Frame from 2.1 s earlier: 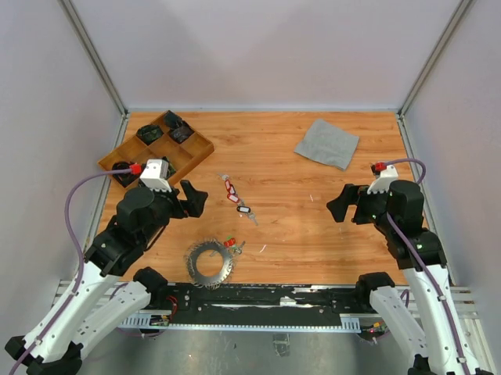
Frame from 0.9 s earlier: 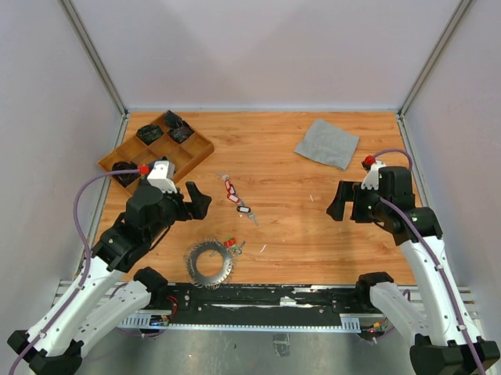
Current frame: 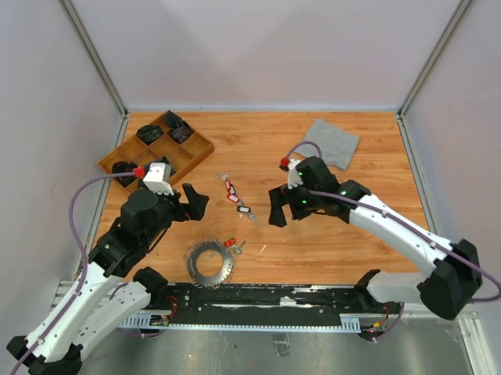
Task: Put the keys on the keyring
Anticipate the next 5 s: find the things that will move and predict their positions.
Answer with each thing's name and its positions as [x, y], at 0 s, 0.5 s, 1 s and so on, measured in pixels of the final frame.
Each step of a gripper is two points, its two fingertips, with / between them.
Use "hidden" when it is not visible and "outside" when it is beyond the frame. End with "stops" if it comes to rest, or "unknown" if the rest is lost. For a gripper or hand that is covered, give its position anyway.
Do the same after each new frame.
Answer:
large metal keyring disc: [210, 263] [210, 263] [210, 263] [225, 258] [251, 249] [274, 243] [274, 243] [274, 243] [273, 243] stops
robot's left gripper: [180, 194]/[206, 195] [163, 192]/[189, 193] [165, 192]/[191, 193] [167, 192]/[192, 192] [191, 193]/[215, 193] [208, 191]/[232, 191] [215, 191]/[237, 193] [217, 190]/[239, 193] [220, 194]/[240, 198] [223, 197]/[243, 201] [227, 198]/[247, 204]
robot's right gripper: [270, 221]/[292, 211] [219, 232]/[233, 223] [212, 240]/[220, 234] [223, 239]/[224, 238] [269, 226]/[270, 226] [290, 215]/[303, 210] [290, 211]/[309, 207] [285, 248]/[295, 246] [280, 260]/[289, 259] [280, 257]/[288, 257] [281, 255]/[284, 254]

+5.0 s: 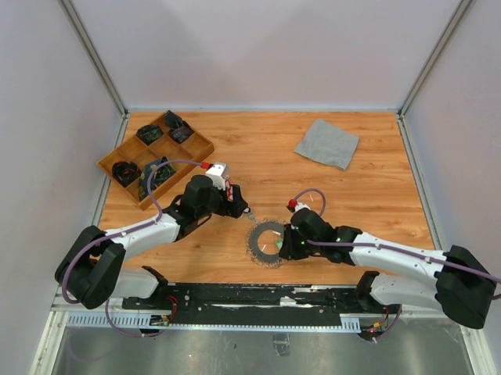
robot's right gripper: [280, 254]/[283, 254] [275, 256]/[276, 255] [271, 263]/[274, 261] [269, 265]/[274, 262] [268, 262]/[271, 260] [268, 263]/[271, 261] [269, 261]/[271, 260] [266, 258]/[270, 255] [266, 262]/[270, 259] [268, 263]/[270, 261] [272, 262]/[272, 262]

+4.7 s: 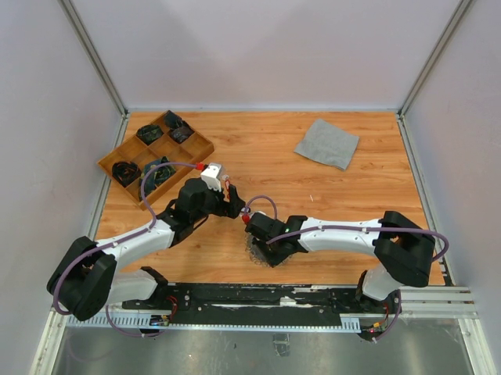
large metal keyring disc: [269, 242] [270, 243] [268, 237] [287, 235] [280, 237] [268, 232] [264, 227] [260, 235] [261, 237] [263, 233] [256, 228]
robot's left gripper: [224, 196]/[244, 202] [224, 195]/[244, 201] [224, 179]/[245, 188] [241, 166]/[259, 186] [249, 183]/[258, 208] [255, 196]/[256, 215] [259, 203]/[259, 218] [262, 208]/[262, 216] [263, 213]/[263, 215] [260, 210]/[260, 210] [251, 204]/[251, 204]
robot's right gripper: [270, 263]/[272, 262] [273, 260]/[273, 260] [277, 241]/[278, 241] [291, 214]/[291, 214] [282, 213]/[283, 213] [269, 212]/[269, 211] [265, 213]/[265, 212] [263, 214]/[263, 213] [262, 214]/[262, 213] [269, 216]/[273, 200] [278, 211]/[285, 197]

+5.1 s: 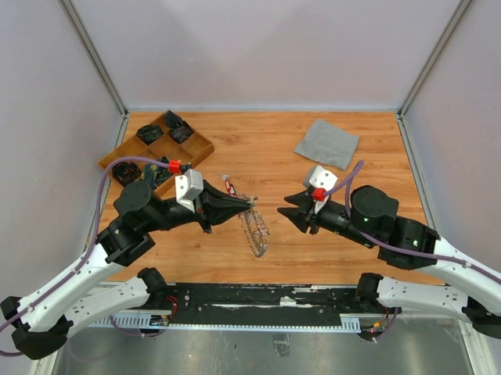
large metal keyring disc: [254, 227] [248, 224] [233, 218] [228, 219] [226, 219] [226, 219] [226, 219] [225, 219] [229, 218] [244, 222] [247, 218]
key with black tag: [247, 213] [247, 213] [247, 213] [247, 213] [247, 213] [247, 213] [249, 213] [250, 211] [260, 208] [272, 215] [274, 220]
robot's left gripper: [250, 204]/[250, 204] [240, 205]/[240, 205] [224, 198]/[224, 198] [220, 198]/[220, 198] [220, 198]/[220, 198] [220, 198]/[220, 198] [220, 199]/[220, 199] [218, 198]/[218, 198] [222, 196]/[222, 196] [240, 201]/[240, 201] [244, 198]/[244, 198]
robot's right gripper: [278, 207]/[283, 198] [283, 199]/[288, 197] [255, 214]/[260, 211] [244, 212]/[250, 209] [245, 214]/[250, 211] [246, 215]/[250, 213] [246, 214]/[247, 214] [247, 206]/[248, 206] [263, 202]/[263, 201] [275, 206]/[275, 206] [274, 218]/[274, 218]

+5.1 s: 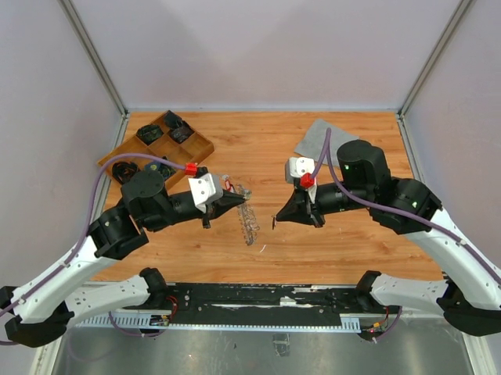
large metal keyring disc: [247, 216] [254, 227] [256, 223] [259, 222] [259, 221] [258, 221] [260, 220] [260, 220] [261, 225] [265, 234] [262, 243]
key with black tag: [274, 222] [281, 224] [273, 219] [264, 214] [262, 212] [263, 209] [265, 208] [265, 207] [271, 202] [286, 194] [289, 195]
robot's left gripper: [245, 199]/[245, 199] [251, 207]/[251, 207] [253, 201]/[253, 201] [256, 203]/[256, 203] [257, 204]/[257, 204] [258, 204]/[258, 204] [258, 203]/[258, 203] [256, 202]/[256, 202] [257, 208]/[257, 208] [262, 211]/[262, 211] [262, 234]/[262, 234]
robot's right gripper: [276, 218]/[276, 218] [284, 219]/[284, 219] [277, 218]/[277, 218] [266, 211]/[266, 210] [262, 206]/[262, 206] [263, 203]/[263, 203] [267, 200]/[267, 200] [267, 200]/[267, 200] [271, 201]/[271, 200] [295, 185]/[295, 184] [294, 190]/[295, 190]

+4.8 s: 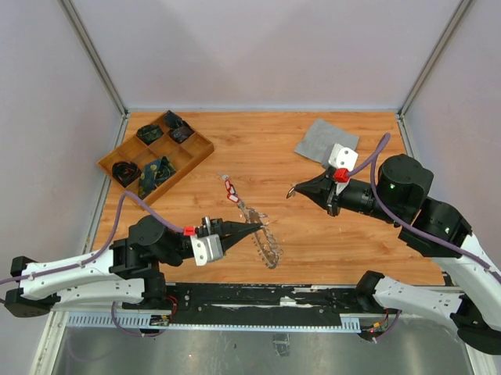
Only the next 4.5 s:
large metal keyring disc: [264, 238] [257, 252] [255, 269] [256, 274] [251, 270] [251, 258] [245, 249] [244, 245] [245, 242] [249, 243]
key with black tag: [290, 192] [287, 201] [283, 207] [281, 212] [280, 215] [281, 218] [278, 224] [264, 222] [253, 223] [251, 229]
robot's left gripper: [263, 226]/[263, 226] [257, 242]/[257, 242] [254, 258]/[254, 258] [253, 265]/[253, 265] [252, 265]/[252, 265] [250, 250]/[250, 250] [237, 233]/[237, 233] [234, 226]/[234, 226] [239, 227]/[239, 227] [243, 226]/[243, 226]
robot's right gripper: [295, 187]/[295, 186] [292, 196]/[292, 195] [287, 202]/[287, 201] [284, 206]/[284, 206] [284, 208]/[284, 208] [287, 211]/[287, 210] [281, 218]/[281, 217] [262, 214]/[262, 213] [253, 215]/[253, 215] [253, 223]/[253, 223]

